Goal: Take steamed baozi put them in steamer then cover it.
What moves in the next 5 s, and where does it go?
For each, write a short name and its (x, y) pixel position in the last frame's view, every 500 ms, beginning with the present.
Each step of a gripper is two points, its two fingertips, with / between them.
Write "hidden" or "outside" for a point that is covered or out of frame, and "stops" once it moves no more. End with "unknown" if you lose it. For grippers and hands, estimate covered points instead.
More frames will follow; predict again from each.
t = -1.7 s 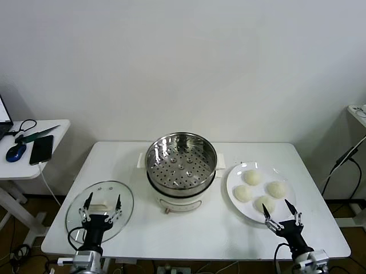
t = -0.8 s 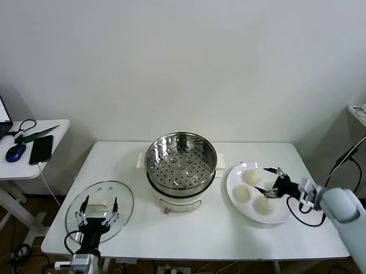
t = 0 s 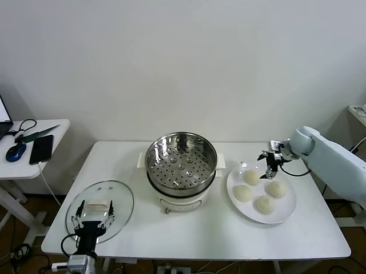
white baozi: (252, 177) (252, 177) (252, 177) (250, 175) (246, 155) (230, 144) (209, 148) (188, 151) (180, 152) stops
robot's left gripper: (83, 201)/(109, 201) (80, 202)/(107, 202) (80, 205)/(107, 205) (79, 207)/(106, 206) (78, 209)/(105, 210) (82, 212)/(108, 213) (81, 214)/(107, 214) (79, 216)/(106, 217) (80, 217)/(106, 218) (80, 218)/(107, 219) (83, 217)/(110, 218)
robot's right gripper: (257, 162)/(260, 179) (254, 166)/(257, 183) (251, 169)/(256, 185) (251, 166)/(255, 180) (238, 135)/(247, 148) (201, 120)/(217, 128) (175, 136)/(193, 138) (171, 150)/(188, 150) (172, 149)/(191, 150) (181, 133)/(200, 138) (225, 134)/(237, 151)

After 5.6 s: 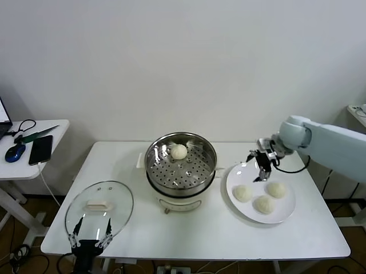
white baozi: (243, 193) (243, 193) (243, 193) (238, 175) (232, 152) (221, 137) (194, 149) (166, 161) (162, 164) (163, 166) (164, 167)
robot's left gripper: (81, 219)/(108, 219) (80, 222)/(107, 222) (79, 224)/(105, 223) (79, 224)/(106, 223) (84, 221)/(111, 221) (88, 219)/(115, 219) (87, 222)/(114, 223) (87, 221)/(114, 221) (88, 220)/(115, 220) (88, 220)/(115, 221) (91, 218)/(117, 220)
robot's right gripper: (250, 172)/(255, 192) (246, 182)/(250, 201) (241, 185)/(245, 202) (242, 179)/(245, 195) (239, 141)/(242, 156) (201, 124)/(203, 140) (168, 141)/(170, 157) (160, 156)/(163, 172) (162, 157)/(165, 175) (180, 144)/(184, 163) (233, 149)/(240, 169)

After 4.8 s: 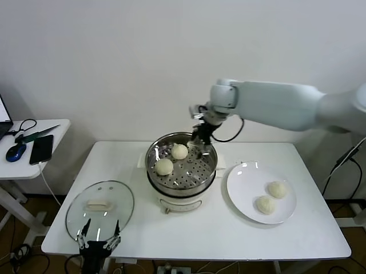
white baozi: (265, 204) (265, 204) (265, 204) (265, 204) (265, 204) (264, 197) (247, 151) (206, 146) (188, 165) (181, 177) (180, 179)
robot's left gripper: (90, 219)/(117, 220) (91, 220)/(117, 221) (88, 224)/(115, 225) (87, 226)/(114, 227) (86, 227)/(113, 228) (86, 227)/(113, 228) (89, 227)/(115, 228) (89, 224)/(116, 226) (87, 226)/(114, 227) (86, 230)/(112, 231) (86, 231)/(113, 231)
robot's right gripper: (212, 140)/(218, 160) (255, 168)/(263, 189) (268, 190)/(276, 210) (263, 194)/(270, 214) (262, 196)/(269, 213) (256, 182)/(266, 197) (229, 141)/(246, 152) (189, 148)/(209, 151) (174, 172)/(194, 171) (171, 180)/(190, 178) (170, 181)/(192, 179)

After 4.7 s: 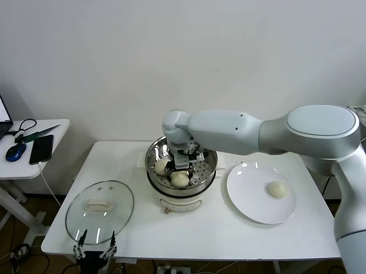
white baozi: (277, 189) (277, 189) (277, 189) (277, 189) (277, 189) (277, 189) (277, 189) (270, 177) (262, 161) (253, 146) (229, 150)
robot's left gripper: (86, 231)/(113, 231) (86, 230)/(113, 231) (88, 227)/(114, 228) (84, 220)/(111, 220) (80, 219)/(108, 219) (77, 221)/(105, 220) (79, 221)/(107, 221) (82, 220)/(110, 221) (82, 221)/(110, 223) (89, 220)/(116, 222) (92, 221)/(119, 223)
robot's right gripper: (170, 182)/(190, 180) (170, 177)/(192, 176) (176, 152)/(198, 157) (224, 139)/(237, 156) (260, 158)/(266, 177) (274, 175)/(279, 194) (276, 179)/(281, 197) (275, 181)/(280, 197) (272, 172)/(276, 187) (247, 134)/(251, 149) (209, 128)/(213, 143)

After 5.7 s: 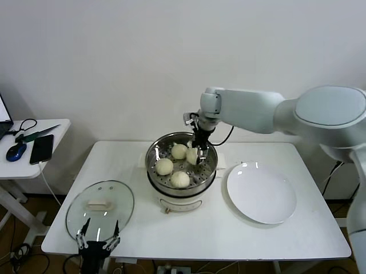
white baozi: (194, 156) (196, 163) stops
robot's left gripper: (89, 219)/(116, 221) (89, 218)/(116, 219) (89, 217)/(116, 219) (90, 215)/(116, 217) (85, 211)/(113, 213) (82, 205)/(110, 210) (88, 196)/(106, 209) (97, 196)/(101, 212) (95, 190)/(97, 205) (94, 185)/(98, 199) (96, 187)/(99, 195)
robot's right gripper: (194, 150)/(198, 165) (195, 155)/(199, 170) (195, 151)/(200, 167) (197, 138)/(202, 156) (202, 128)/(200, 148) (221, 127)/(208, 143) (250, 147)/(233, 158) (272, 167)/(253, 175) (277, 172)/(258, 179) (274, 175)/(255, 182) (270, 178)/(251, 186)

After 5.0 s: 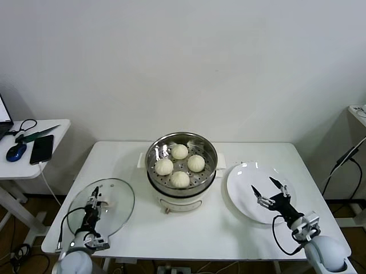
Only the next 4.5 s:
glass lid with white handle: (101, 209) (100, 209) (92, 204) (88, 188) (119, 171) (159, 160) (182, 156) (185, 157) (182, 160) (181, 161)
robot's left gripper: (96, 187)/(99, 195) (99, 192)/(100, 193) (91, 185)/(91, 186) (80, 167)/(81, 168) (111, 150)/(112, 151) (157, 139)/(157, 141) (184, 136)/(184, 138) (183, 136)/(183, 137) (179, 138)/(179, 139) (178, 140)/(178, 141)
robot's right gripper: (270, 178)/(251, 186) (268, 180)/(250, 188) (271, 178)/(252, 187) (271, 175)/(253, 183) (270, 171)/(252, 180) (272, 171)/(254, 180) (275, 173)/(257, 181) (277, 173)/(259, 182) (274, 173)/(257, 181) (273, 172)/(255, 180)

